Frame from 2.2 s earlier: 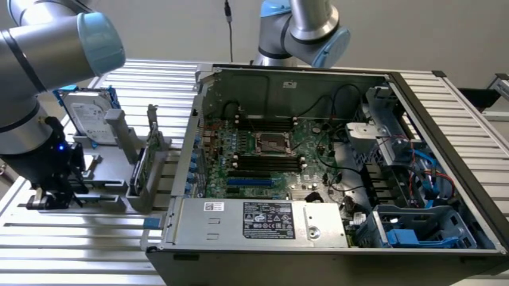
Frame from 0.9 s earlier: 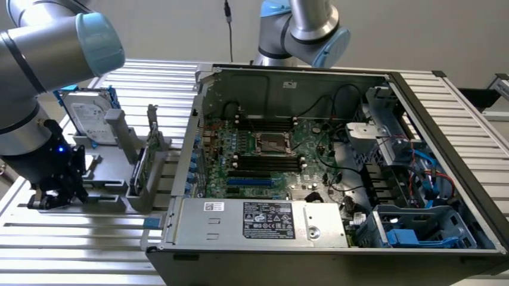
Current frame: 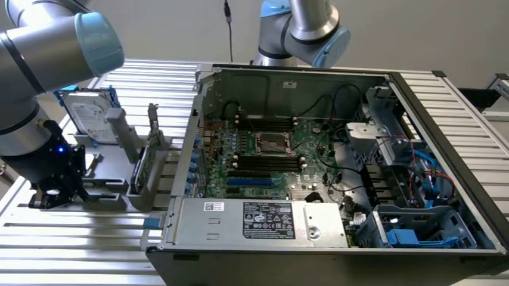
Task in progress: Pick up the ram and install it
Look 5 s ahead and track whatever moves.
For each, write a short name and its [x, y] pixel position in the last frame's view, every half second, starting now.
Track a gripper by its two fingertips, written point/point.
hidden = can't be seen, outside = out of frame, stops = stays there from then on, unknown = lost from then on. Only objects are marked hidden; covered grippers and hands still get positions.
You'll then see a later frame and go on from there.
green RAM stick: [81, 196] [81, 196] [81, 196] [81, 196] [81, 196] [79, 195] [76, 192] [73, 187] [69, 182] [69, 174] [70, 166]
gripper: [82, 197]/[79, 201] [81, 198]/[80, 200] [81, 198]/[80, 199] [81, 198]/[80, 199] [81, 197]/[80, 199] [79, 196]/[79, 197] [77, 193]/[77, 195] [74, 189]/[73, 190] [69, 182]/[68, 183] [66, 174]/[65, 176] [68, 166]/[67, 167]

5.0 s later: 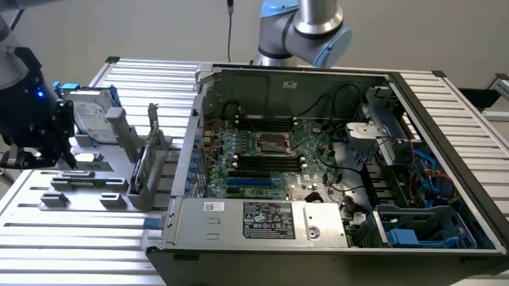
green RAM stick: [70, 166] [74, 157] [79, 147] [83, 137] [91, 131] [102, 127] [117, 126] [133, 125] [148, 124] [163, 123] [176, 120]
gripper: [68, 166]/[67, 167] [73, 157]/[72, 159] [78, 147]/[77, 149] [81, 137]/[80, 139] [89, 130]/[88, 131] [101, 125]/[100, 127] [116, 123]/[115, 125] [132, 123]/[132, 125] [149, 123]/[148, 125] [165, 121]/[165, 123] [178, 118]/[177, 120]

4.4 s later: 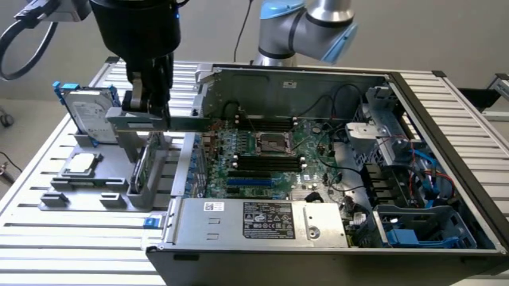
green RAM stick: [160, 124] [173, 120] [186, 117] [197, 113] [208, 110] [219, 106] [230, 102] [241, 99] [251, 98] [261, 98] [267, 99]
gripper: [162, 122]/[162, 124] [175, 119]/[175, 120] [187, 115]/[187, 117] [198, 111]/[198, 113] [209, 108]/[209, 109] [220, 104]/[219, 105] [230, 100]/[230, 102] [240, 97]/[240, 98] [251, 95]/[251, 96] [261, 96]/[261, 97] [268, 97]/[269, 98]

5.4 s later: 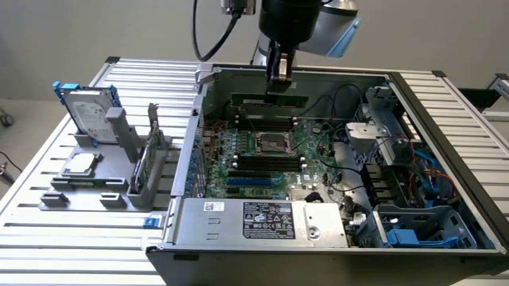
green RAM stick: [270, 100] [271, 102] [272, 103] [273, 104] [274, 104] [275, 104] [275, 105] [275, 106] [272, 109] [270, 113] [269, 117]
gripper: [269, 98]/[270, 99] [271, 100]/[271, 101] [273, 101]/[273, 102] [275, 101]/[275, 102] [275, 102]/[275, 103] [275, 102]/[275, 103] [275, 102]/[275, 103] [275, 102]/[275, 104] [273, 106]/[273, 108] [270, 111]/[270, 112] [269, 115]/[269, 116]

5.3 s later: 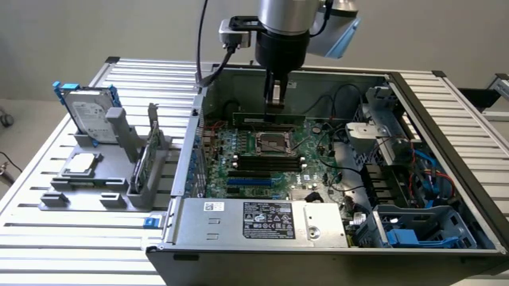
green RAM stick: [269, 119] [269, 124] [270, 128] [271, 133] [272, 137] [272, 142] [272, 147] [272, 150] [271, 153] [270, 156] [270, 158]
gripper: [269, 117]/[269, 118] [269, 121]/[269, 123] [270, 126]/[270, 127] [271, 131]/[271, 132] [272, 136]/[272, 137] [272, 140]/[272, 142] [272, 144]/[272, 145] [272, 148]/[272, 149] [271, 151]/[271, 152] [271, 154]/[271, 155] [271, 156]/[271, 157]

